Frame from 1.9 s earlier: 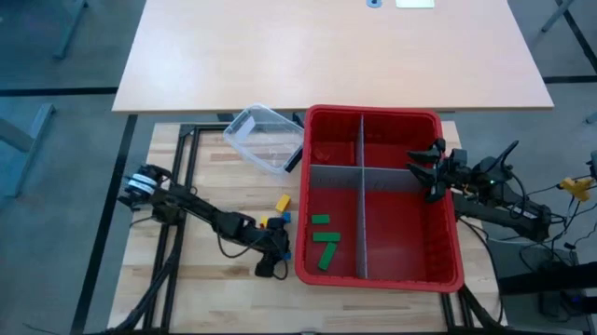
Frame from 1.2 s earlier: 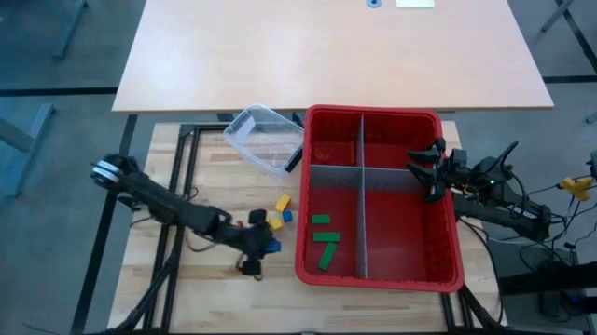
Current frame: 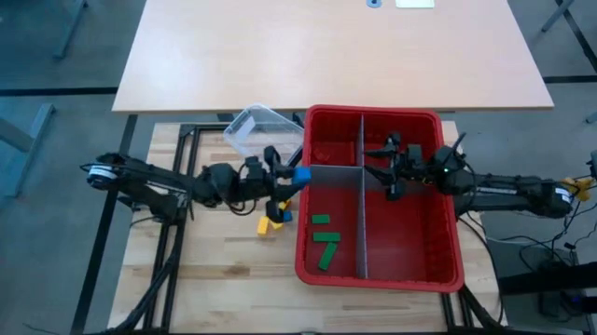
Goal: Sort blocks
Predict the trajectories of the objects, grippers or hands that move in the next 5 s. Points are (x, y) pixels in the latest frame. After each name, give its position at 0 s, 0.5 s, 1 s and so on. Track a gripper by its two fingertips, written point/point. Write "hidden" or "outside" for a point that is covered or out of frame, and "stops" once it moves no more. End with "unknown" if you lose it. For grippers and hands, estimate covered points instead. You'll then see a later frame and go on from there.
blue rectangular block: (300, 175) (318, 171) (320, 171) (321, 173) (320, 174) (321, 176) stops
robot's left gripper: (306, 173)/(307, 181) (325, 167)/(326, 175) (326, 167)/(327, 175) (326, 171)/(328, 178) (327, 172)/(327, 180) (327, 175)/(328, 183) (327, 176)/(328, 184) stops
robot's right gripper: (366, 164)/(366, 152) (355, 170)/(352, 154) (336, 176)/(333, 159) (319, 181)/(315, 164) (317, 182)/(313, 165) (317, 183)/(313, 166) (317, 182)/(313, 167) (315, 179)/(314, 171) (315, 184)/(312, 170) (314, 181)/(312, 174) (318, 180)/(317, 173)

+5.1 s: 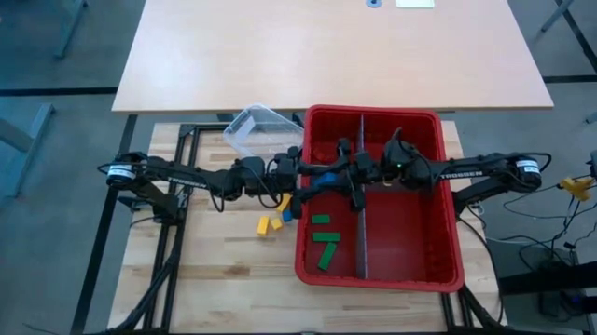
blue rectangular block: (326, 179) (341, 165) (374, 145) (384, 142) hidden (381, 167) stops
robot's left gripper: (327, 173)/(329, 187) (327, 174)/(328, 187) (326, 178)/(326, 190) (326, 180)/(327, 193) (326, 182)/(326, 194) (317, 184)/(318, 197) (280, 177)/(283, 189) (272, 190)/(274, 201) (277, 201)/(280, 212) (289, 209)/(290, 221) (287, 210)/(289, 221)
robot's right gripper: (319, 180)/(318, 173) (331, 166)/(331, 159) (362, 143)/(366, 137) (378, 139)/(382, 133) (380, 137)/(389, 127) (395, 151)/(400, 144) (407, 163)/(408, 157) (426, 174)/(423, 166) (414, 167)/(413, 160) (410, 166)/(408, 160) (408, 166)/(407, 160)

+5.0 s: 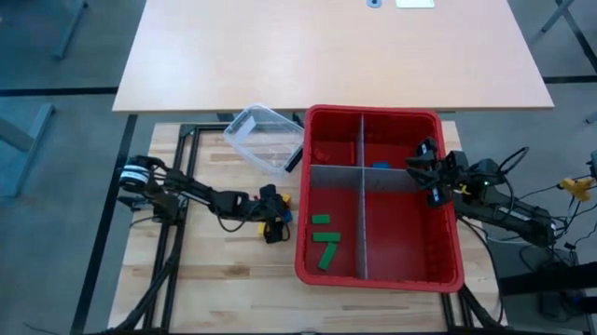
small blue block: (287, 217) (289, 219) (289, 219) (289, 219) (289, 219) (290, 219) (290, 219) (279, 216) (275, 203) (278, 189) (287, 182)
long yellow block: (283, 202) hidden hidden hidden hidden hidden (268, 195) (268, 195) (268, 195) (268, 195) hidden
long yellow block: (263, 225) (245, 224) stops
robot's left gripper: (287, 210)/(289, 221) (287, 217)/(288, 223) (286, 213)/(287, 224) (290, 210)/(292, 224) (291, 211)/(293, 222) (292, 217)/(293, 225) (292, 219)/(293, 225) (281, 217)/(282, 223) (277, 200)/(279, 207) (278, 181)/(281, 187) (291, 174)/(294, 180)
robot's right gripper: (408, 166)/(407, 160) (408, 166)/(407, 161) (408, 166)/(407, 160) (408, 165)/(407, 161) (407, 166)/(406, 160) (407, 166)/(406, 161) (407, 166)/(406, 161) (407, 167)/(405, 161) (393, 167)/(391, 160) (374, 162)/(372, 156) (344, 159)/(343, 152)

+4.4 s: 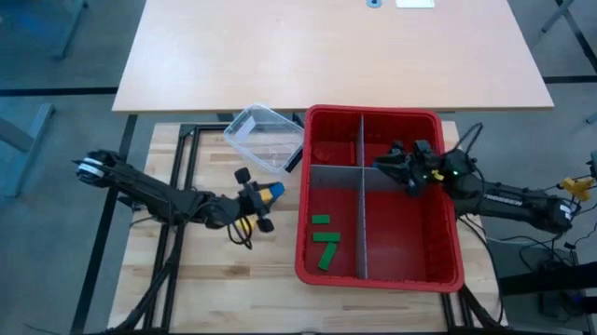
small blue block: (276, 190) (285, 184) (293, 177) (301, 172) (301, 172) (302, 173) (315, 169) (344, 158) (373, 147) (383, 152) (377, 164)
robot's left gripper: (280, 185)/(283, 192) (288, 174)/(291, 180) (299, 169)/(302, 176) (302, 165)/(304, 172) (303, 166)/(305, 173) (303, 168)/(306, 175) (303, 167)/(306, 177) (294, 160)/(301, 176) (291, 165)/(297, 179) (291, 166)/(297, 181) (280, 171)/(286, 185)
robot's right gripper: (379, 163)/(376, 158) (349, 159)/(348, 152) (329, 163)/(328, 156) (316, 170)/(315, 161) (300, 178)/(298, 167) (294, 177)/(293, 169) (296, 178)/(295, 171) (319, 169)/(320, 162) (363, 147)/(366, 141) (383, 138)/(390, 132) (379, 146)/(387, 136)

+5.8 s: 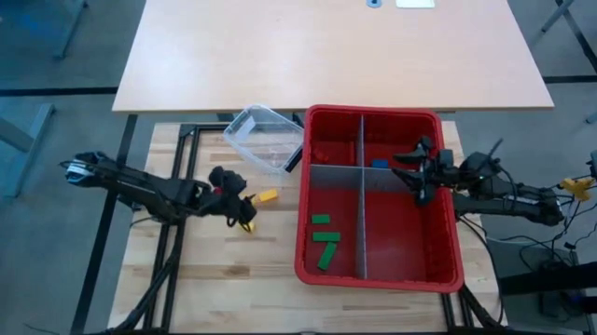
yellow cube: (254, 200) (254, 200) hidden (256, 200) (258, 200) (274, 200) (296, 201) (318, 202) (320, 200) (322, 198) (325, 195)
robot's left gripper: (248, 182)/(256, 193) (247, 184)/(255, 195) (252, 192)/(258, 203) (253, 198)/(257, 206) (261, 202)/(264, 207) (271, 188)/(273, 195) (304, 191)/(306, 199) (322, 194)/(323, 203) (325, 189)/(326, 198) stops
robot's right gripper: (393, 168)/(393, 157) (390, 169)/(390, 158) (388, 169)/(388, 159) (387, 169)/(387, 160) (386, 169)/(386, 162) (379, 175)/(378, 165) (370, 187)/(364, 177) (347, 191)/(341, 179) (333, 199)/(324, 188) (319, 203)/(310, 193) (317, 201)/(311, 195)

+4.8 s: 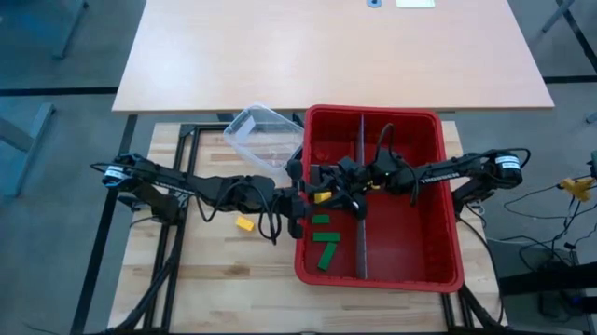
yellow cube: (323, 196) (327, 192) (344, 194) (378, 192) (385, 208) (374, 236) (371, 241) stops
robot's left gripper: (328, 191)/(328, 200) (322, 185)/(323, 203) (310, 185)/(311, 200) (303, 191)/(304, 202) (300, 194)/(300, 203) (283, 193)/(284, 202) (261, 196)/(263, 203) (259, 195)/(264, 204) (264, 189)/(271, 199) (268, 188)/(276, 200) (275, 191)/(281, 199)
robot's right gripper: (318, 202)/(311, 195) (317, 201)/(313, 195) (336, 205)/(332, 198) (378, 192)/(379, 186) (379, 199)/(381, 190) (382, 198)/(382, 189) (393, 211)/(391, 205) (389, 185)/(390, 180) (389, 174)/(395, 160) (388, 168)/(397, 152) (387, 169)/(394, 153)

